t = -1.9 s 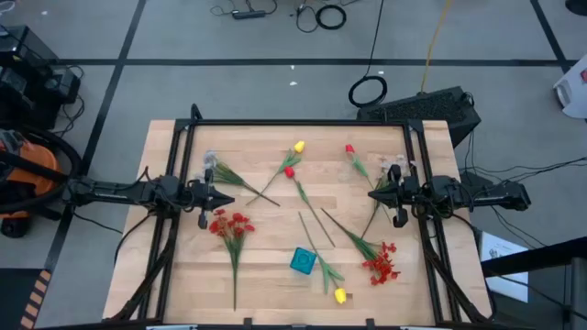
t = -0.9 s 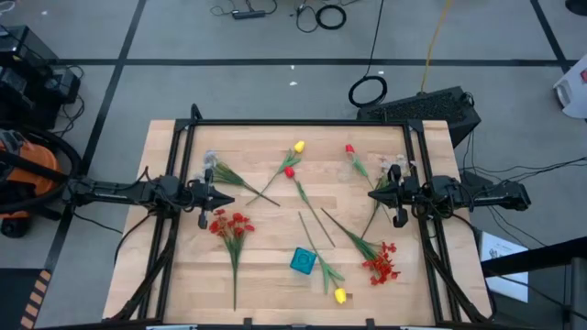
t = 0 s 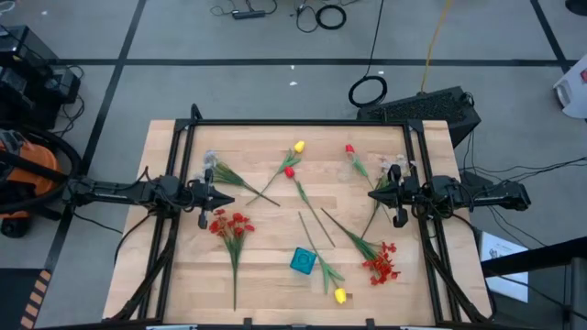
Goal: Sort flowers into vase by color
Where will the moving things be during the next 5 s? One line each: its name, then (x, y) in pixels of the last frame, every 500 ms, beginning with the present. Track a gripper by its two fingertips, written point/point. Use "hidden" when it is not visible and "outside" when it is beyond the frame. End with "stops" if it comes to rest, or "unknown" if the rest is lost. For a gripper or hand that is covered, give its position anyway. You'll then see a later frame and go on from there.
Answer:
robot's left gripper: (235, 201)/(235, 202) (235, 201)/(235, 202) (235, 200)/(235, 201) (235, 199)/(235, 200) (237, 186)/(237, 186) (249, 179)/(249, 179) (263, 193)/(263, 193) (242, 227)/(242, 227) (235, 243)/(238, 245) (228, 252)/(239, 255) (228, 255)/(239, 257)

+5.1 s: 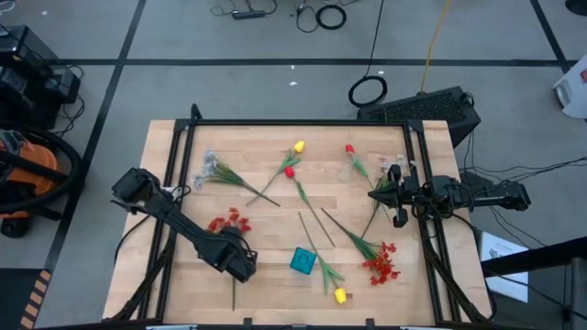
red flower bunch: (232, 246) (234, 246) (250, 234) (278, 213) (301, 227) (305, 235) (311, 246) (318, 249) stops
robot's left gripper: (229, 255)/(240, 257) (232, 253)/(233, 253) (250, 239)/(250, 240) (283, 219)/(283, 220) (307, 230)/(307, 231) (311, 242)/(311, 243) (316, 249)/(316, 250) (319, 255)/(319, 256) (318, 253)/(318, 256) (316, 249)/(318, 259) (299, 249)/(300, 259)

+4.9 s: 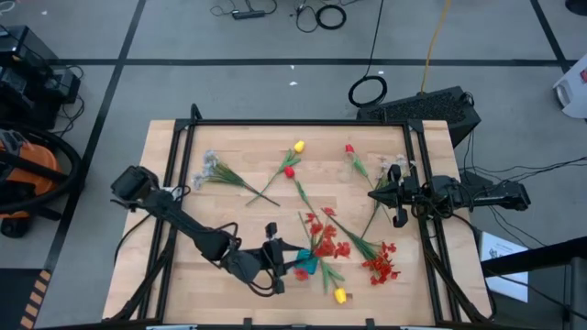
robot's left gripper: (303, 249)/(304, 259) (278, 241)/(281, 249) (240, 219)/(244, 226) (246, 214)/(248, 221) stops
robot's right gripper: (368, 194)/(368, 194) (368, 194)/(368, 194) (368, 191)/(368, 191) (369, 176)/(369, 176) (378, 167)/(378, 167) (395, 176)/(397, 176) (382, 179)/(390, 179) (386, 189)/(397, 190) (381, 190)/(392, 192) (377, 185)/(388, 187) (376, 188)/(387, 189)

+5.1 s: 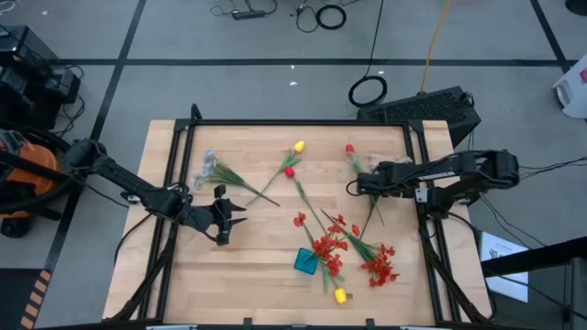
white flower bunch: (379, 190) (381, 184) (380, 167) (374, 141) (368, 120) (358, 102) (355, 97) (362, 100) (364, 105) (359, 113) (353, 121)
robot's right gripper: (376, 188)/(386, 189) (381, 181)/(382, 181) (381, 162)/(381, 162) (380, 139)/(380, 139) (372, 129)/(373, 129) (364, 105)/(364, 105) (354, 107)/(354, 107) (361, 109)/(361, 109) (364, 109)/(364, 109) (359, 116)/(359, 116) (347, 124)/(347, 124)

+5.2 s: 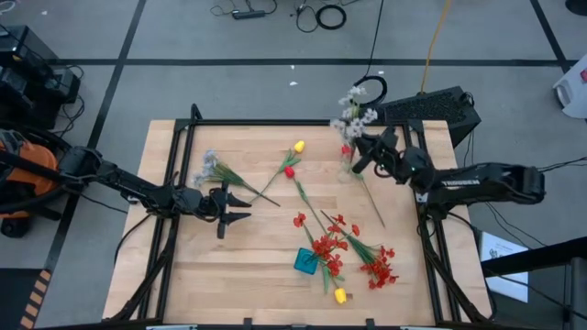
robot's left gripper: (252, 207)/(251, 215) (252, 206)/(252, 214) (252, 206)/(252, 214) (252, 206)/(252, 214) (251, 202)/(252, 210) (251, 200)/(252, 208) (246, 184)/(249, 190) (243, 178)/(247, 184) (242, 177)/(246, 183) (259, 177)/(263, 183) (271, 167)/(276, 172)
robot's right gripper: (352, 132)/(352, 132) (349, 143)/(350, 141) (353, 140)/(358, 135) (361, 143)/(367, 136) (371, 150)/(378, 145) (385, 158)/(393, 154) (389, 173)/(390, 173) (385, 189)/(385, 189) (386, 198)/(386, 198) (382, 210)/(382, 210) (378, 223)/(378, 223)

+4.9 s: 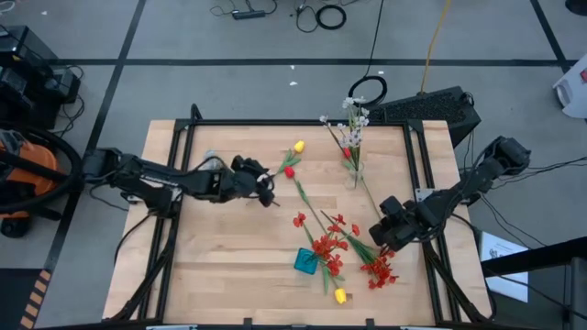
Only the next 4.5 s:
yellow tulip: (280, 170) (280, 170) (280, 170) (278, 169) (276, 164) (287, 151) (287, 148) (320, 143) (349, 139) (362, 137)
robot's left gripper: (270, 169)/(275, 175) (274, 161)/(279, 166) (279, 169)/(283, 175) (277, 171)/(280, 175) (272, 166)/(272, 166) (286, 159)/(286, 159) (282, 158)/(282, 159) (317, 152)/(317, 152) (354, 146)/(354, 146) (365, 145)/(365, 146)
robot's right gripper: (380, 222)/(380, 222) (376, 221)/(376, 221) (376, 221)/(376, 221) (374, 218)/(374, 218) (373, 216)/(373, 216) stops

